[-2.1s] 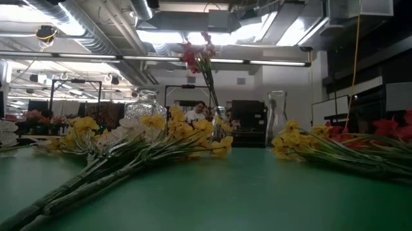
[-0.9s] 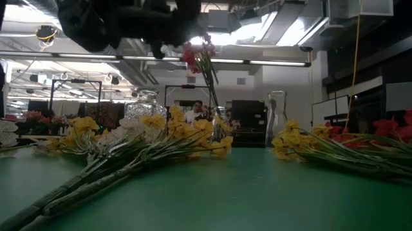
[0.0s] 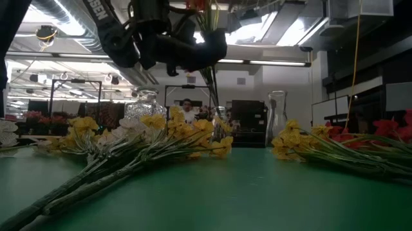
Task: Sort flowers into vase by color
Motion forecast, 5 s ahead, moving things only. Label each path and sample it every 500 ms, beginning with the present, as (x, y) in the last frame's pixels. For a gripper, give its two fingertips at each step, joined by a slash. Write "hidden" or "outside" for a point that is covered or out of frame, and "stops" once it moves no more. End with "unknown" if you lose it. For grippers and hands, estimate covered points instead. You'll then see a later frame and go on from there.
red flower bunch: (208, 39) (212, 36) (216, 32) (216, 30) (214, 34) (212, 41) (213, 48) (215, 53) (214, 57) (217, 52) (218, 47)
robot's left gripper: (216, 62)/(216, 62) (220, 58)/(220, 58) (224, 52)/(224, 52) (222, 52)/(222, 52) (219, 53)/(219, 53) (220, 68)/(220, 68) (220, 72)/(222, 71) (217, 76)/(224, 71) (215, 81)/(225, 73) (210, 81)/(223, 74) (213, 79)/(226, 72)

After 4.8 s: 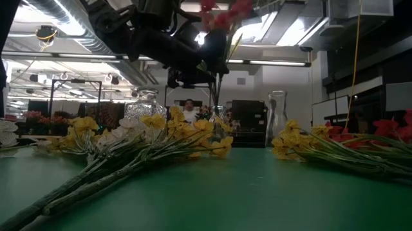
red flower bunch: (222, 46) (211, 48) (207, 48) (206, 50) (209, 49) (209, 49) (211, 49) (214, 52) (213, 57) (210, 64) (207, 70)
robot's left gripper: (215, 79)/(228, 71) (208, 63)/(221, 55) (202, 55)/(214, 46) (202, 62)/(214, 54) (206, 54)/(218, 46) (206, 55)/(218, 47) (206, 55)/(218, 47) (206, 57)/(218, 50) (198, 68)/(210, 64) (193, 76)/(204, 74) (192, 76)/(204, 72)
robot's right gripper: outside outside outside/(249, 1) (223, 21)/(229, 30) (217, 47)/(222, 55) (210, 52)/(215, 62) (201, 69)/(208, 76) (202, 70)/(210, 77) (202, 70)/(210, 77) (204, 69)/(212, 76) (207, 60)/(215, 68)

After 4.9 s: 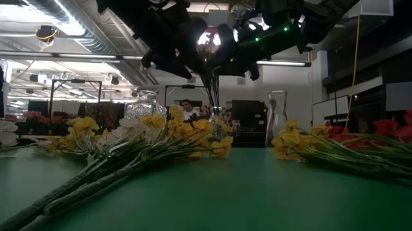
red flower bunch: (381, 138) (381, 138) (381, 138) (381, 138) (383, 138) (385, 138) (383, 139) (382, 139) (382, 139) (357, 139) (351, 85)
yellow flower bunch: (336, 153) (336, 153) (336, 153) (336, 153) (336, 153) (336, 153) (336, 153) (336, 153) (336, 153) (313, 153) (313, 153)
robot's left gripper: (191, 77)/(203, 73) (195, 70)/(208, 63) (195, 70)/(209, 60) (201, 64)/(215, 50) stops
robot's right gripper: (206, 62)/(215, 70) (234, 51)/(241, 59) (317, 35)/(325, 50) (397, 27)/(411, 49) outside outside outside outside outside outside outside

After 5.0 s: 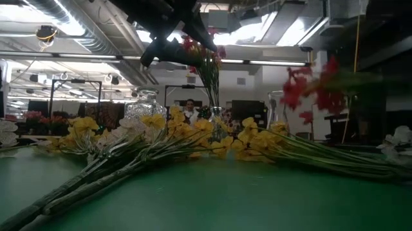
red flower bunch: (351, 85) (315, 3) hidden hidden hidden hidden hidden hidden hidden hidden (229, 10)
robot's left gripper: (201, 64)/(215, 50) (223, 25)/(234, 4) outside outside outside outside outside outside outside outside (220, 9)/(220, 9)

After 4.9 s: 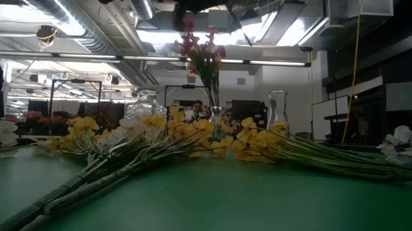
red flower bunch: (233, 8) (218, 15) (208, 24) (210, 35) (211, 40) (214, 49) (216, 56) (218, 62) (225, 64) (232, 64) (234, 64)
robot's left gripper: outside (217, 31)/(217, 31) (212, 53)/(212, 53) (215, 66)/(215, 66) (216, 70)/(216, 70) (216, 84)/(216, 84) (215, 93)/(215, 93) (214, 100)/(214, 100) (215, 104)/(219, 104) (211, 99)/(220, 99) (212, 85)/(222, 84)

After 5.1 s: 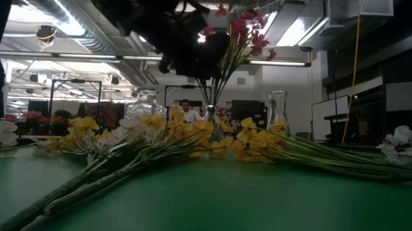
yellow flower bunch: (313, 153) (313, 153) (313, 153) (313, 153) (313, 153) (313, 153) (313, 153) (313, 153) (314, 151) (304, 103) hidden
robot's left gripper: (211, 78)/(220, 76) (208, 26)/(212, 12) outside outside outside outside outside outside outside outside outside
robot's right gripper: outside outside (296, 47)/(301, 61) (339, 101)/(345, 111) (409, 99)/(402, 118) (377, 148)/(381, 155) (372, 144)/(374, 149) (338, 136)/(345, 140) (349, 168)/(358, 166) (341, 159)/(342, 158) (291, 27)/(292, 28)

